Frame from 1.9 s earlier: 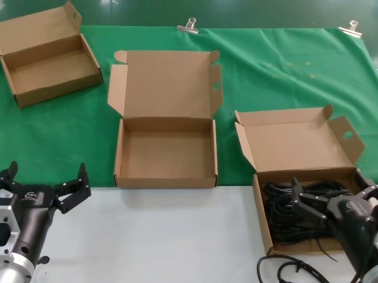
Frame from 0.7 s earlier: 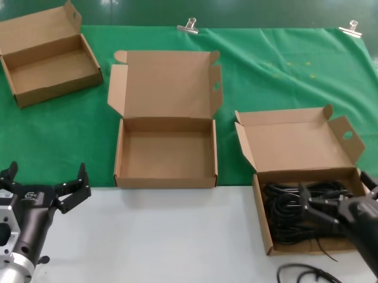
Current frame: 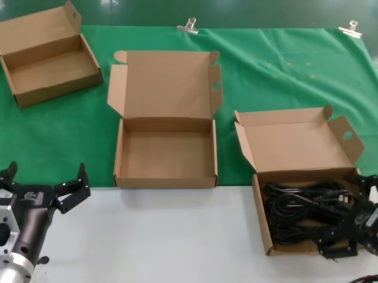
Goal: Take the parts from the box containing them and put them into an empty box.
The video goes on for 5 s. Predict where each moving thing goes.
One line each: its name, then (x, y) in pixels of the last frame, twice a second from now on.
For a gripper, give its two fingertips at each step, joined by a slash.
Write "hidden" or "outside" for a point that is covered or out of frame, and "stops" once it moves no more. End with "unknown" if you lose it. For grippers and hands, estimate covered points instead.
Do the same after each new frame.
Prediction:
bundled black power cord: (312, 206) (312, 206) (312, 206) (312, 206) (311, 205) (308, 198) (307, 194) (293, 179) (232, 149) (187, 144) (178, 157)
robot's right gripper: (310, 225)/(346, 175) (321, 216)/(348, 164) (319, 217)/(345, 166) (317, 218)/(341, 170) (315, 214)/(335, 176) (315, 206)/(326, 185) (315, 198)/(320, 190) (304, 182)/(308, 174) (238, 153)/(242, 144) (192, 144)/(194, 136) (187, 159)/(188, 151)

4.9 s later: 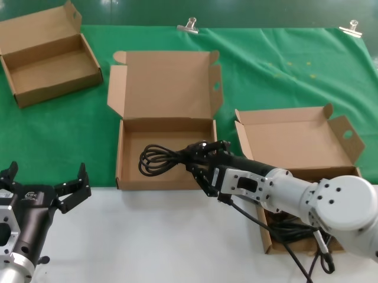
robot's right gripper: (186, 159)/(188, 151) (185, 151)/(187, 143) (183, 147)/(186, 137) (203, 147)/(210, 128) (228, 160)/(251, 122) (227, 164)/(264, 122) (235, 165)/(283, 127) (251, 166)/(305, 137) (273, 170)/(332, 153) (293, 177)/(354, 169) (293, 177)/(354, 169)

